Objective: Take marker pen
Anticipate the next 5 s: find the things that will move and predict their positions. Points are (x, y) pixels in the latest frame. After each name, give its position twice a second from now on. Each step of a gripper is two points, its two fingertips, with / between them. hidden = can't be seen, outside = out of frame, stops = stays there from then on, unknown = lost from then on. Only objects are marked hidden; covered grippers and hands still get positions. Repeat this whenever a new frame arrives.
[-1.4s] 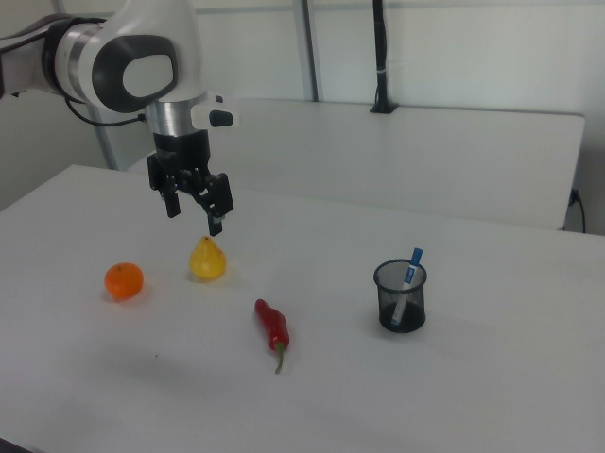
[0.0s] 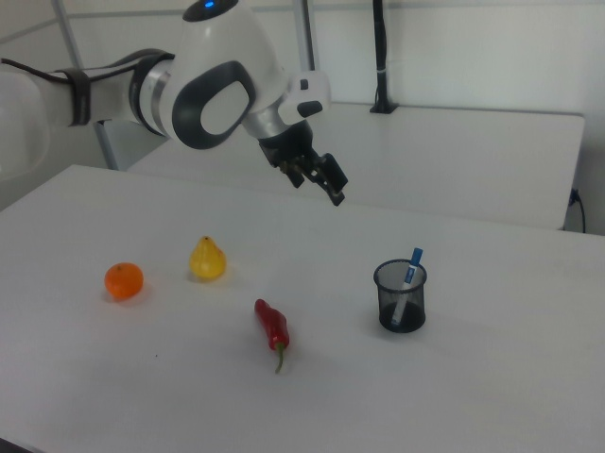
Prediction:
blue and white marker pen: (407, 286) (407, 286) (407, 286) (408, 287) (408, 288) (406, 246) (404, 188) (303, 201) (246, 257) (247, 272) (247, 282)
gripper: (339, 200)/(302, 185) (404, 224)/(367, 207) (435, 247)/(405, 232) (429, 260)/(408, 250) (422, 265)/(416, 262) (426, 249)/(419, 247) (417, 161)/(410, 158) (319, 177)/(313, 174) (266, 238)/(260, 235) (261, 268)/(256, 266) (271, 264)/(256, 258)

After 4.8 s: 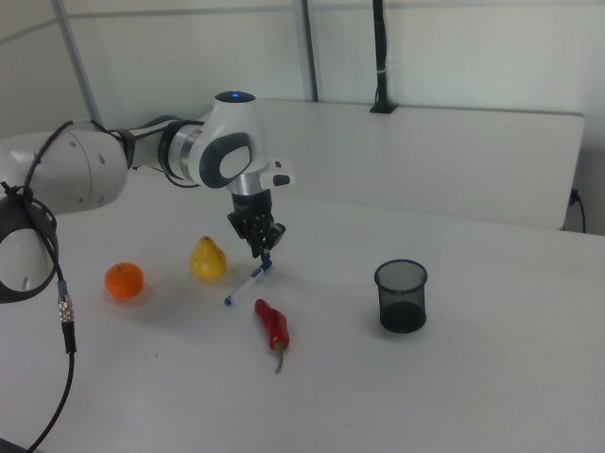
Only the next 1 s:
gripper: (265, 262)/(258, 259) (269, 253)/(249, 246) (249, 212)/(213, 201)

